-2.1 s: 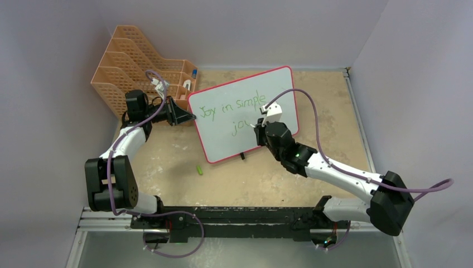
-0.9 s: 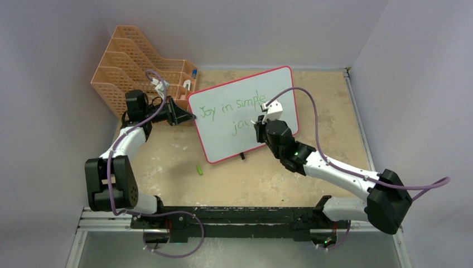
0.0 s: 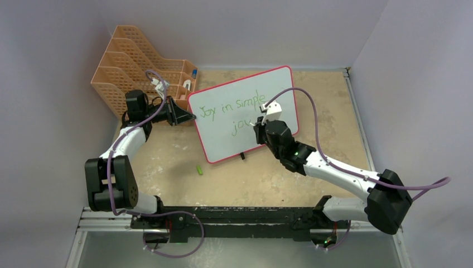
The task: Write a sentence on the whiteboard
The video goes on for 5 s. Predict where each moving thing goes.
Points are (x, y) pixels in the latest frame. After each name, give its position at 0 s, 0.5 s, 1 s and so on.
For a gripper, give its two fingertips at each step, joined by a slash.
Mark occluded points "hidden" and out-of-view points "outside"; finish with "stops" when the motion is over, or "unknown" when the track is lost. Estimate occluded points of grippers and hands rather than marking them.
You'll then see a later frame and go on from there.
robot's right gripper: (256, 126)/(257, 126) (255, 130)/(256, 129) (253, 134)/(254, 134) (254, 136)/(255, 135) (265, 121)/(266, 121) (261, 120)/(262, 120) stops

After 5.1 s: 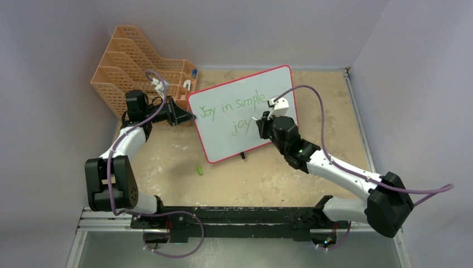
white marker pen: (262, 123) (261, 124) (262, 126) (264, 128) (264, 129) (262, 129) (263, 126) (273, 121) (282, 116) (289, 113) (291, 113)
robot's left gripper: (195, 115)/(195, 116) (195, 115)/(195, 116) (195, 115)/(195, 116) (195, 115)/(195, 116) (195, 115)/(195, 116) (195, 115)/(195, 116) (195, 115)/(195, 116) (191, 114)/(195, 115) (173, 119)/(182, 116) (178, 153)/(187, 146) (194, 172)/(200, 169)
robot's right gripper: (258, 120)/(259, 120) (257, 121)/(259, 121) (260, 123)/(261, 123) (261, 126)/(262, 126) (260, 126)/(261, 126) (259, 126)/(260, 126) (259, 123)/(260, 122) (267, 118)/(268, 117) (279, 114)/(281, 113) (291, 112)/(292, 112) (293, 112)/(295, 112)

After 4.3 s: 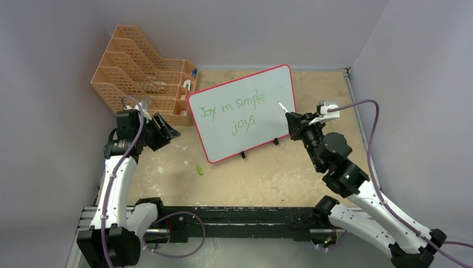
white marker pen: (288, 113) (291, 113) (293, 113) (293, 113) (293, 113) (292, 113) (289, 114) (285, 114) (270, 113) (254, 119) (244, 127)
green marker cap: (200, 170) hidden hidden hidden hidden hidden hidden hidden (207, 144) (217, 136) (219, 134)
robot's left gripper: (170, 140)/(179, 134) (189, 167)/(196, 163) (192, 174)/(197, 172) (197, 172)/(202, 170) (198, 173)/(202, 171) (197, 171)/(203, 170) (198, 171)/(200, 170) (194, 168)/(197, 167) (206, 146)/(208, 148) (218, 134)/(219, 137) (219, 132)/(220, 135)
robot's right gripper: (289, 112)/(290, 111) (293, 112)/(294, 112) (294, 112)/(295, 112) (294, 112)/(295, 112) (293, 112)/(294, 112) (293, 112)/(294, 112) (292, 113)/(294, 112) (285, 112)/(286, 112) (270, 110)/(272, 109) (253, 117)/(254, 116) (243, 125)/(243, 124)

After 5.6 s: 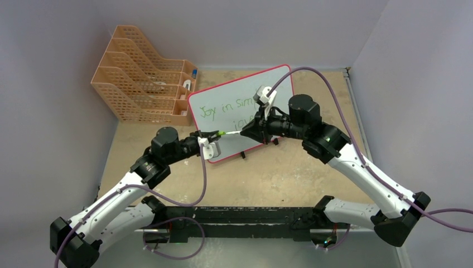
white marker pen: (240, 133) (239, 133) (239, 132) (238, 133) (237, 135) (237, 135) (232, 139) (242, 149) (250, 161) (249, 167) (247, 166)
green marker cap: (220, 134) (220, 134) (221, 133) (222, 135) (223, 135) (223, 135) hidden hidden (236, 162) (235, 167) (233, 165)
robot's left gripper: (220, 132)/(220, 135) (220, 133)/(221, 135) (220, 133)/(221, 135) (221, 133)/(222, 136) (223, 135)/(224, 138) (223, 136)/(224, 139) (236, 137)/(236, 138) (225, 130)/(227, 137) (205, 127)/(215, 137) (197, 137)/(212, 144) (210, 162)/(224, 161)
robot's right gripper: (241, 130)/(242, 129) (240, 131)/(241, 130) (240, 130)/(241, 129) (238, 131)/(238, 130) (235, 133)/(235, 132) (234, 134)/(235, 133) (232, 136)/(233, 135) (239, 141)/(240, 140) (248, 161)/(249, 161) stops

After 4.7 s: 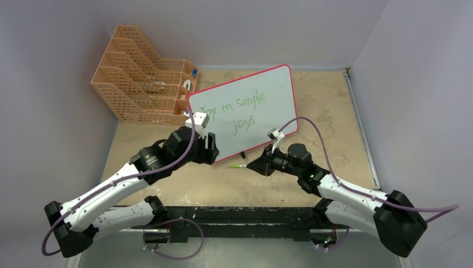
white marker pen: (248, 167) (246, 165) (246, 164) (246, 165) (247, 166) (247, 166) (248, 166) (251, 166) (253, 170) (253, 174) (253, 175)
robot's left gripper: (203, 147)/(218, 151) (215, 163)/(228, 160) (226, 162)/(236, 158) (230, 164)/(239, 162) (232, 165)/(240, 162) (232, 166)/(241, 163) (222, 158)/(236, 155) (192, 150)/(209, 148) (185, 149)/(205, 147) (179, 140)/(199, 135) (161, 140)/(183, 136)
robot's right gripper: (247, 165)/(248, 164) (248, 164)/(248, 163) (247, 163)/(248, 162) (246, 164)/(247, 164) (246, 164)/(246, 163) (246, 164)/(247, 164) (247, 162)/(248, 161) (249, 164)/(250, 164) (251, 164)/(253, 164) (253, 162)/(260, 163) (273, 126)/(291, 128)

